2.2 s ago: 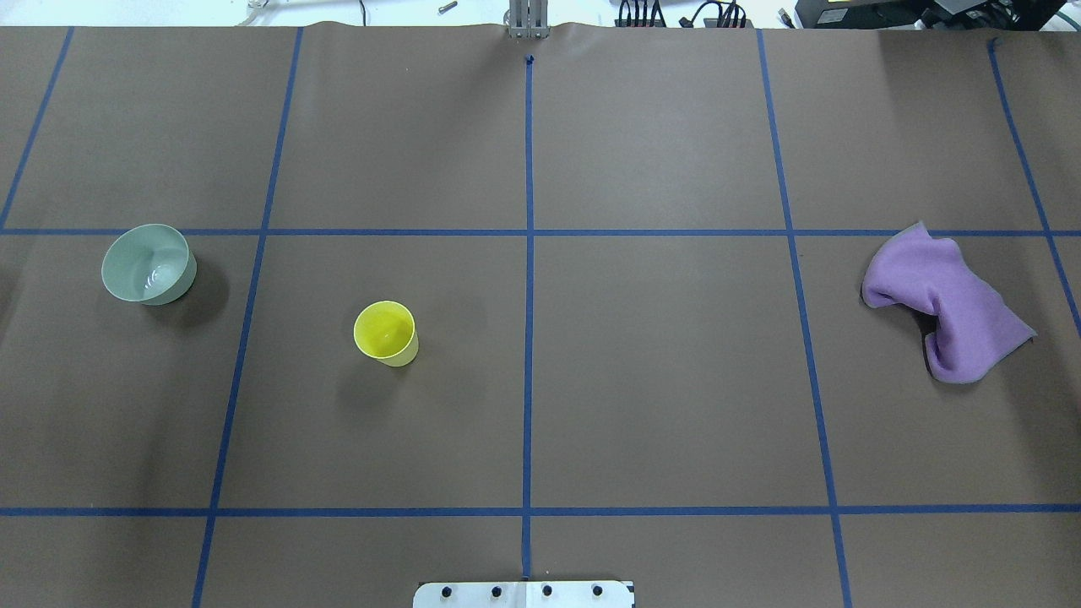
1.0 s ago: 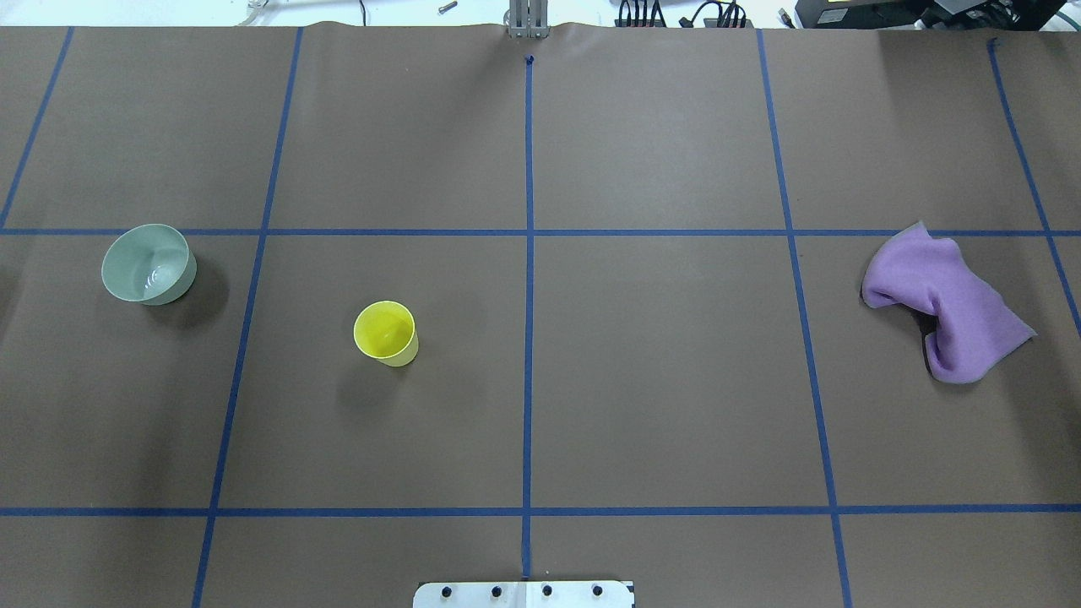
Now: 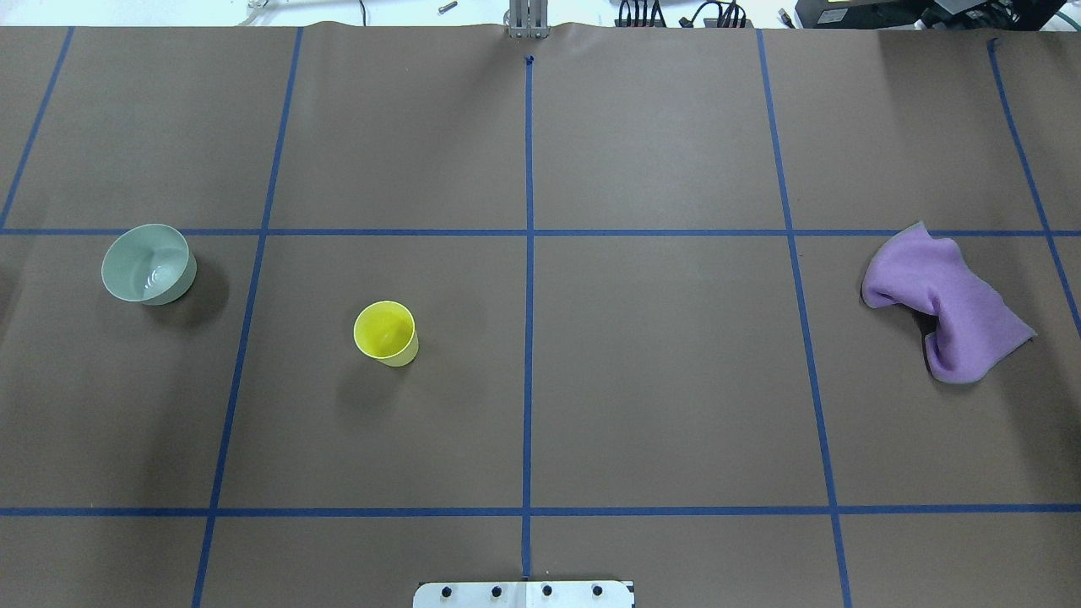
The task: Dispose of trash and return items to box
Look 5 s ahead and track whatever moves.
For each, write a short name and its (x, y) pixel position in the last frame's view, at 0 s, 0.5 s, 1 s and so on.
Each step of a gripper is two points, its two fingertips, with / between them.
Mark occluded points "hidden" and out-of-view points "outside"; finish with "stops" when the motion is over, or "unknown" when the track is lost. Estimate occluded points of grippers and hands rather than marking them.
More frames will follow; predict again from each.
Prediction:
yellow cup: (387, 333) (387, 333) (387, 333) (387, 333) (387, 333) (387, 333) (387, 333) (387, 333) (383, 328) (378, 321) (372, 313)
robot's left gripper: outside outside outside (75, 249)/(137, 230) (168, 281)/(228, 262) (282, 347)/(342, 328) (334, 353)/(395, 333) (332, 352)/(393, 332) (339, 349)/(388, 333) (354, 341)/(378, 334) (354, 334)/(355, 333)

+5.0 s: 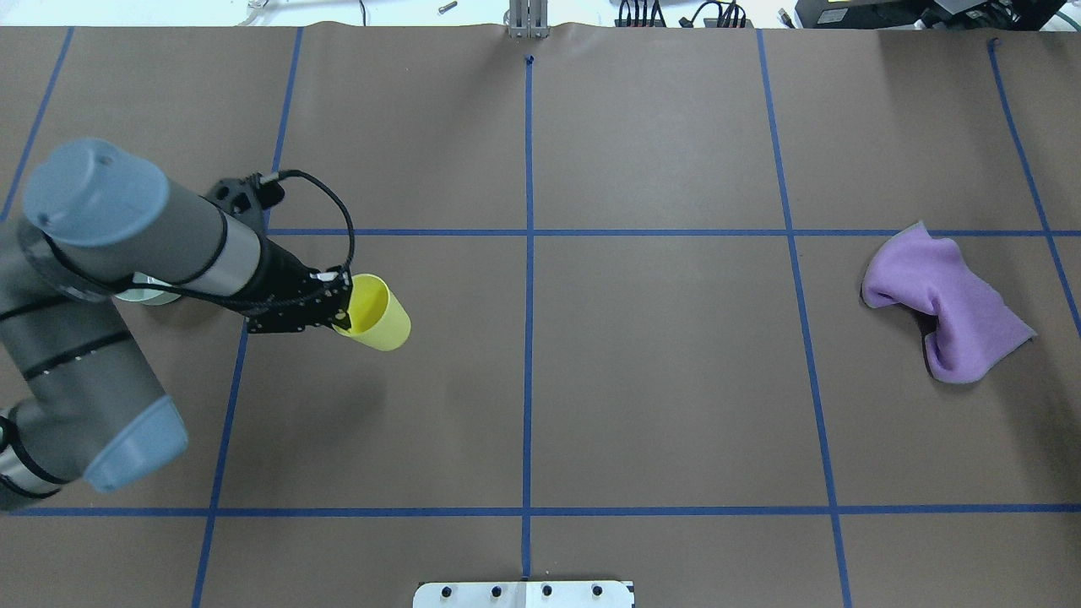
yellow cup: (372, 312) (237, 201) hidden hidden hidden hidden hidden hidden hidden hidden hidden
robot's left gripper: (347, 326)/(349, 325) (217, 212)/(219, 211) outside outside outside outside outside outside outside outside outside
robot's right gripper: outside outside outside outside (1053, 260)/outside (1008, 289)/(1072, 284) (994, 294)/(1059, 287) stops

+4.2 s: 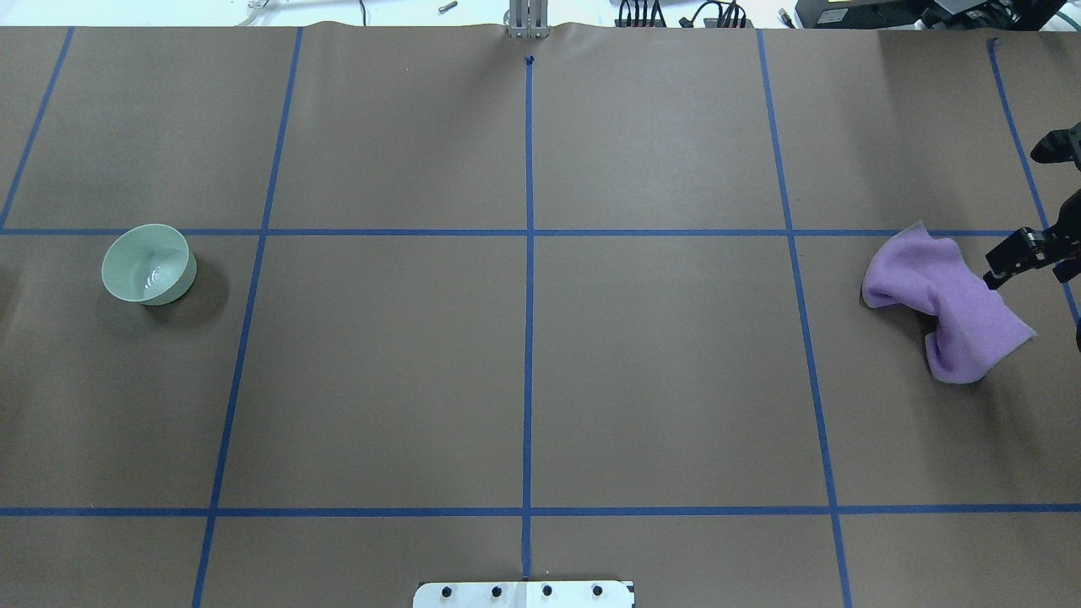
robot's left gripper: outside outside outside outside outside outside outside outside/(20, 165) (13, 212)/(76, 199) (42, 233)/(101, 222) (91, 257)/(146, 245)
robot's right gripper: (987, 289)/(1052, 282) (989, 289)/(1053, 282) (969, 291)/(1032, 283) (914, 308)/(970, 296) (911, 323)/(948, 313) (937, 291)/(938, 291) (1012, 257)/(1013, 257) outside outside outside outside

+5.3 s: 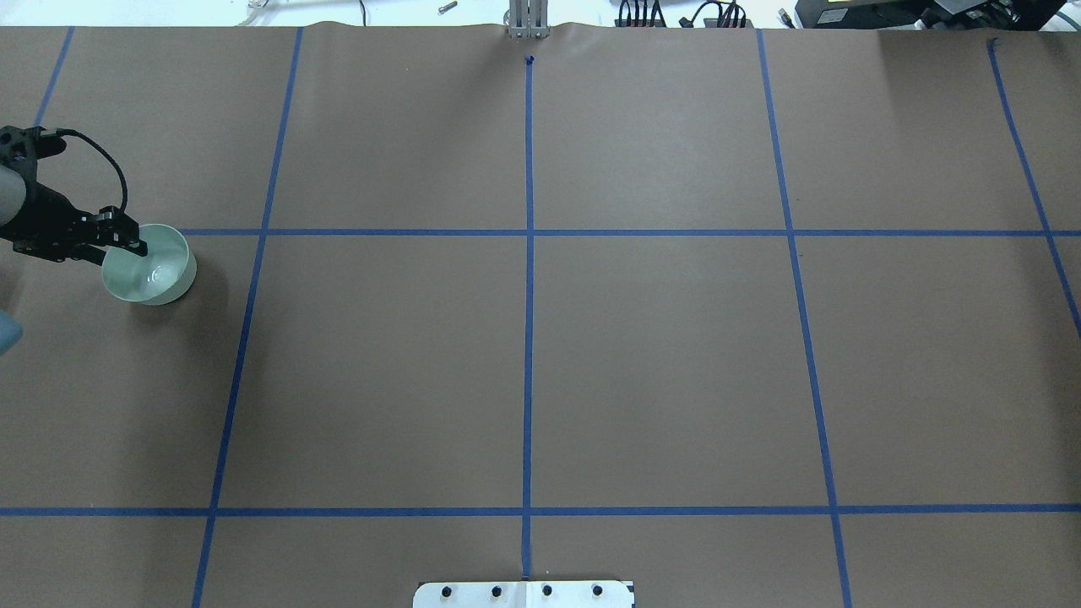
pale green bowl: (149, 265) (169, 253) (155, 245) (107, 237) (3, 228) hidden hidden hidden hidden hidden hidden
robot's left gripper: (107, 260)/(146, 251) (136, 258)/(137, 258) (133, 263)/(135, 263) (77, 243)/(78, 243) outside outside outside outside outside outside outside

